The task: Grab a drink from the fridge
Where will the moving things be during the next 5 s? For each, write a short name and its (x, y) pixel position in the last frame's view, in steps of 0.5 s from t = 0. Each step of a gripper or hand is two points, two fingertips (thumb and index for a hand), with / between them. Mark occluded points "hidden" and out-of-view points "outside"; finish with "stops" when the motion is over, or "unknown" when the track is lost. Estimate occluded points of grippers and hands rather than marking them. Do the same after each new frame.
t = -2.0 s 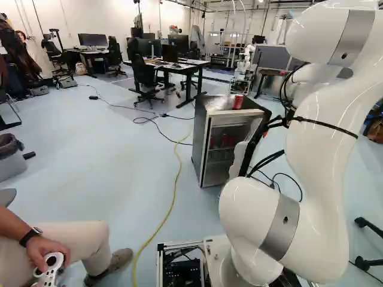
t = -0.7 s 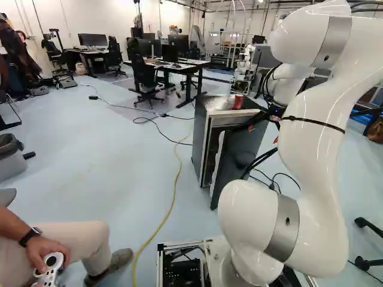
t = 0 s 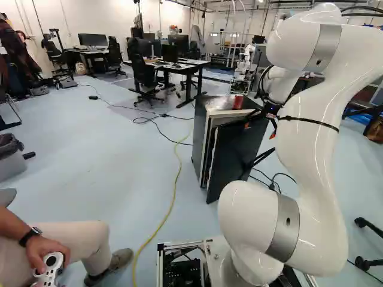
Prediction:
hand on the left: (42, 271)/(66, 265) (42, 272)/(66, 265) (41, 272)/(66, 265) (41, 272)/(66, 265) (41, 272)/(66, 265) (35, 275)/(65, 265) stops
robot's right gripper: (247, 129)/(269, 139) (245, 127)/(266, 137) (243, 126)/(264, 135) (242, 124)/(263, 133) (241, 123)/(261, 131) (242, 125)/(262, 133) (244, 128)/(265, 137) (248, 129)/(271, 136) (250, 128)/(274, 132) (248, 123)/(272, 126) (245, 115)/(269, 117)

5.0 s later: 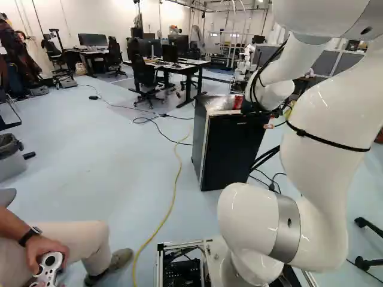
hand on the left: (36, 273)/(65, 265) (36, 274)/(65, 265) (38, 273)/(65, 265) (42, 271)/(65, 265) (43, 271)/(65, 265) (43, 271)/(65, 265) (43, 270)/(65, 265) (44, 268)/(66, 265) (45, 267)/(66, 265) (47, 264)/(66, 265) (48, 262)/(66, 265)
robot's right gripper: (245, 115)/(269, 117) (241, 110)/(266, 112) (239, 105)/(264, 106) (239, 101)/(263, 102) (236, 100)/(259, 102) (233, 104)/(255, 105) (230, 105)/(250, 107) (228, 103)/(247, 104) (227, 101)/(246, 102) stops

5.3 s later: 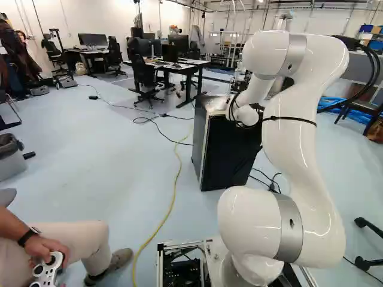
red soda can: hidden hidden hidden hidden hidden hidden hidden hidden (214, 112) (212, 118) (211, 125)
white game controller: (47, 273) (47, 274) (47, 274) (49, 278) (49, 282) (47, 281) (46, 275) (49, 263) (50, 243) (50, 235) (50, 238)
hand on the left: (48, 261)/(66, 265) (48, 261)/(66, 265) (48, 262)/(65, 265) (53, 270)/(67, 270) (54, 279)/(66, 275) (50, 279)/(64, 275) (49, 272)/(63, 269) (53, 256)/(64, 253) (52, 235)/(63, 233) (52, 227)/(62, 225) (51, 230)/(63, 228)
hand on the right: outside outside outside outside outside outside outside (53, 275)/(63, 279) (52, 253)/(64, 255) (51, 243)/(64, 244) (50, 246)/(64, 248)
robot's right gripper: (228, 100)/(245, 103) (233, 99)/(240, 101) (234, 95)/(241, 96) (234, 92)/(241, 93) (233, 92)/(240, 93) (230, 93)/(237, 94) (224, 95)/(231, 96) (216, 100)/(225, 101) (210, 110)/(219, 110) (207, 119)/(216, 119) (206, 126)/(215, 126)

